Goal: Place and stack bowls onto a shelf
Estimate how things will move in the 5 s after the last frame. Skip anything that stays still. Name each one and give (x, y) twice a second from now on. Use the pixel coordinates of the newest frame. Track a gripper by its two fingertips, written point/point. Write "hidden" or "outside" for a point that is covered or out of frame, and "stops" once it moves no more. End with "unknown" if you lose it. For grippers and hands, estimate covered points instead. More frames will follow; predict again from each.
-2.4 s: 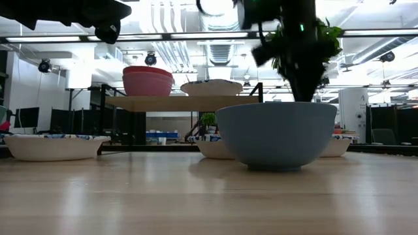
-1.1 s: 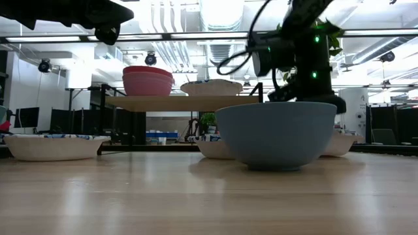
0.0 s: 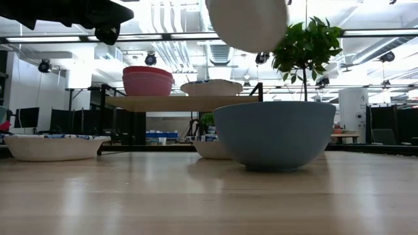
blue-patterned paper bowl: (247, 18) (234, 38) (221, 57) (217, 65) (214, 73) (212, 82) stops
robot's left gripper: (132, 13)/(132, 13) (132, 12)/(132, 12) (131, 11)/(131, 11) (131, 11)/(131, 11) (131, 11)/(131, 11) (131, 11)/(131, 11) (130, 10)/(130, 10) (127, 34)/(127, 34) (98, 45)/(98, 45) (17, 49)/(15, 47) (26, 102)/outside
robot's right gripper: outside (221, 19)/(221, 19) (218, 54)/(218, 54) (217, 62)/(217, 62) (215, 63)/(216, 61) (213, 60)/(215, 58) (206, 51)/(208, 51) (228, 9)/(228, 10) outside/(245, 1) (251, 15)/(250, 16) (255, 25)/(254, 26)

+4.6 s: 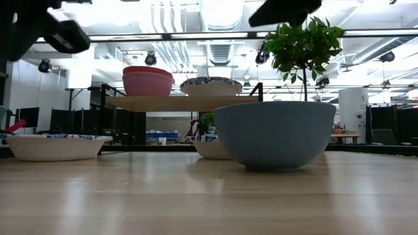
green bowl: (1, 117) (1, 117) (3, 117) (2, 105) (22, 88) (74, 69) (126, 49) (147, 48) (147, 60) (147, 72) (147, 74)
robot's left gripper: (10, 59)/(2, 55) (25, 106)/outside (21, 117)/outside outside (4, 56)/(4, 56) (123, 16)/(123, 16) (133, 30)/(133, 30) (139, 55)/(139, 55) (137, 64)/(137, 63) (134, 61)/(138, 60) (143, 41)/(145, 39)

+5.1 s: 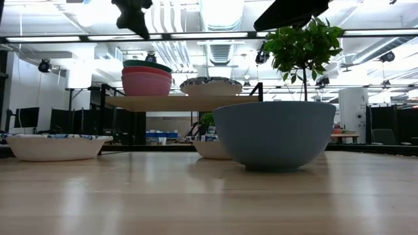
robot's left gripper: (146, 39)/(147, 39) (144, 73)/(145, 73) (143, 68)/(143, 68) (172, 32)/(172, 32) (175, 49)/(175, 49) (172, 62)/(172, 62) (156, 59)/(156, 59) (154, 71)/(154, 71) (149, 62)/(149, 62) (145, 16)/(145, 16) (133, 18)/(133, 18)
robot's right gripper: (258, 26)/(258, 27) (258, 26)/(258, 27) (258, 26)/(257, 27) (251, 25)/(250, 25) (249, 25)/(248, 26) (248, 25)/(248, 26) (248, 25)/(248, 26) (248, 25)/(248, 26) (247, 24)/(247, 25) (242, 8)/(242, 9) (230, 39)/(231, 41)

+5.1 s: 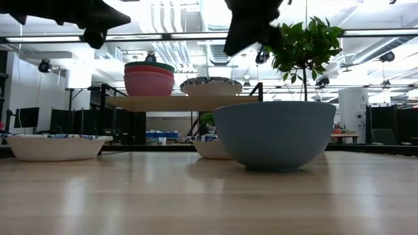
blue-patterned paper bowl: (223, 146) (223, 146) (223, 146) (226, 146) (205, 126) (181, 51) (198, 46) (212, 63) (211, 69) stops
robot's left gripper: (129, 19)/(129, 19) (118, 21)/(118, 21) (112, 13)/(112, 13) stops
robot's right gripper: (228, 51)/(229, 53) (217, 104)/(219, 105) (201, 139)/(212, 137) (206, 146)/(209, 145) (195, 111)/(195, 111) (162, 9)/(162, 9) (190, 27)/(190, 27) (205, 55)/(205, 55) (201, 61)/(203, 59) (198, 54)/(201, 52) (170, 30)/(171, 31)

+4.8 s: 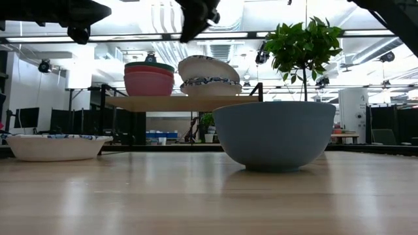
blue-patterned paper bowl: (209, 72) (209, 72) (210, 73) (212, 79) (212, 83) stops
blue-patterned paper bowl: (57, 148) (57, 148) (57, 148) (57, 148) (57, 148) (57, 147) (56, 146) (56, 145) (56, 144) (58, 148) (83, 120)
robot's left gripper: (112, 12)/(112, 12) (112, 13)/(112, 13) (112, 13)/(112, 13) (112, 13)/(112, 13) (112, 11)/(112, 11) (119, 31)/(119, 31) (84, 94)/(84, 94) (70, 124)/(70, 124) (74, 140)/(76, 143) (86, 121)/(88, 120) (82, 146)/(82, 146)
robot's right gripper: (184, 43)/(187, 42) (174, 39)/(174, 39) (175, 60)/(175, 60) (173, 71)/(173, 71) (177, 26)/(177, 26) (222, 8)/(222, 8) (241, 18)/(241, 18) (246, 26)/(246, 26) stops

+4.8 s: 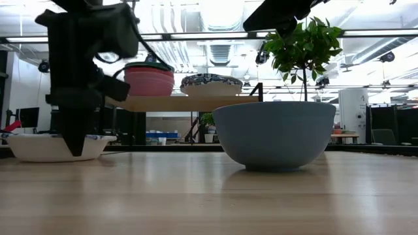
blue-patterned paper bowl: (59, 148) (119, 79) (178, 11) (201, 32) (204, 60) (208, 75) (210, 81) stops
robot's left gripper: (78, 149)/(79, 152) (85, 99)/(85, 99) outside (198, 25)/(198, 25) (204, 54)/(204, 55) (204, 53)/(204, 56) (203, 28)/(203, 26) outside outside outside outside
robot's right gripper: (246, 25)/(246, 25) (250, 24)/(250, 24) (276, 7)/(276, 7) outside outside outside outside (279, 7)/(279, 7) outside (271, 41)/(271, 41) (240, 87)/(249, 92)

